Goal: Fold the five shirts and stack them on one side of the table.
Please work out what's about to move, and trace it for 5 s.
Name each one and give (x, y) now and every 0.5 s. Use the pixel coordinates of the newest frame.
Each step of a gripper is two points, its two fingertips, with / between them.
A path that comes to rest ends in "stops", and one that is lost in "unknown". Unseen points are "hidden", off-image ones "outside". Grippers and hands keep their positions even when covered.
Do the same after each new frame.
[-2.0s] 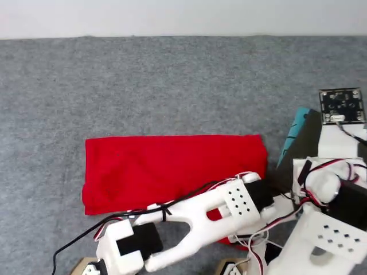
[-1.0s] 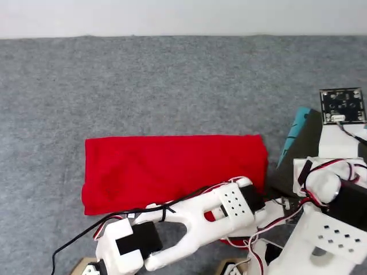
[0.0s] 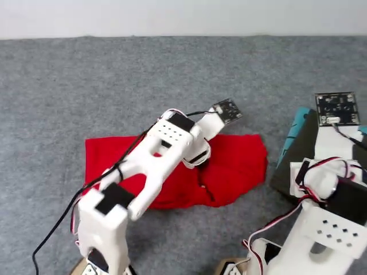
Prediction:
red shirt: (174, 172) (173, 171) (173, 171) (173, 171) (173, 171) (173, 171) (173, 171) (173, 171) (173, 171) (165, 170) (152, 167)
left gripper: (200, 168)/(196, 165) (201, 149)/(188, 141) (218, 168)/(206, 156) (214, 197)/(206, 183) (197, 181)/(188, 172) (202, 171)/(192, 161) (197, 158)/(187, 150) (139, 148)/(121, 144) (101, 166)/(80, 163) (94, 173)/(77, 170) (86, 166)/(75, 164)

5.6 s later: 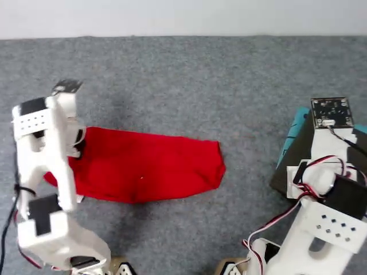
red shirt: (136, 164) (151, 166) (166, 167) (177, 169) (177, 170) (177, 172) (177, 172) (177, 172) (178, 169) stops
left gripper: (77, 159)/(72, 158) (125, 162)/(120, 160) (173, 166)/(169, 163) (211, 170)/(207, 166) (211, 178)/(205, 170) (210, 185)/(203, 174) (211, 182)/(204, 171) (214, 163)/(209, 157) (204, 142)/(199, 138) (156, 138)/(146, 135) (110, 139)/(96, 137)
right gripper: (303, 184)/(313, 184) (303, 184)/(313, 184) (303, 184)/(313, 184) (303, 184)/(313, 184) (303, 184)/(313, 184) (303, 184)/(313, 184) (303, 184)/(313, 184) (302, 184)/(312, 184) (292, 186)/(301, 186) (255, 184)/(266, 182) (226, 184)/(236, 181)

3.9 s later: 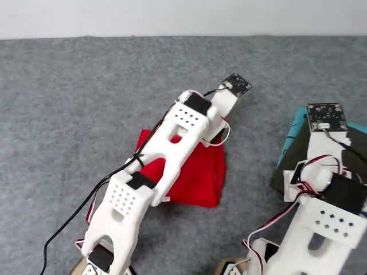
red shirt: (178, 169) (177, 169) (177, 168) (180, 170) (182, 172) (181, 171) (180, 171) (180, 169) (179, 168) (200, 158) (205, 144)
left gripper: (214, 143)/(209, 139) (166, 139)/(156, 136) (118, 135)/(103, 133) (79, 155)/(67, 155) (49, 171)/(37, 172) (49, 171)/(37, 172) (49, 171)/(37, 172) (48, 172)/(37, 172) stops
right gripper: (299, 187)/(309, 187) (263, 184)/(273, 183) (227, 182)/(237, 179) (222, 192)/(230, 190) (216, 192)/(225, 190) (210, 159)/(226, 153) (208, 163)/(226, 157) (203, 163)/(226, 160) (207, 162)/(219, 160) (227, 142)/(233, 140) (229, 124)/(231, 119)

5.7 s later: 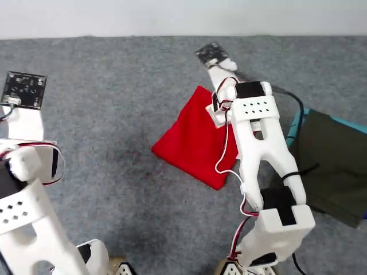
red shirt: (204, 138) (204, 138) (204, 138) (208, 136) (235, 133) (276, 133) (314, 144) (329, 155) (329, 159) stops
right gripper: (221, 123)/(234, 115) (200, 131)/(221, 131) (200, 140)/(225, 140) (208, 139)/(219, 139) (235, 135)/(241, 135) (276, 133)/(281, 133) (321, 145)/(327, 145) (337, 153)/(342, 153) (315, 161)/(325, 162) (289, 161)/(302, 162) (270, 156)/(281, 158)

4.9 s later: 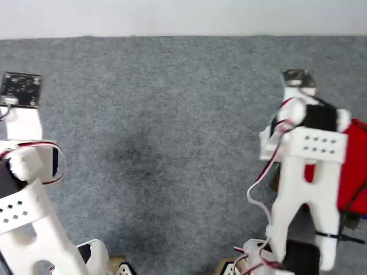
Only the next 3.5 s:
left gripper: (51, 172)/(40, 173) (75, 157)/(63, 160) (90, 153)/(81, 153) (112, 162)/(105, 163) (116, 171)/(109, 172) (116, 188)/(111, 188) stops
right gripper: (273, 154)/(284, 155) (258, 167)/(268, 170) (250, 180)/(258, 182) (236, 182)/(243, 181) (225, 196)/(231, 194) (226, 204)/(232, 202) stops

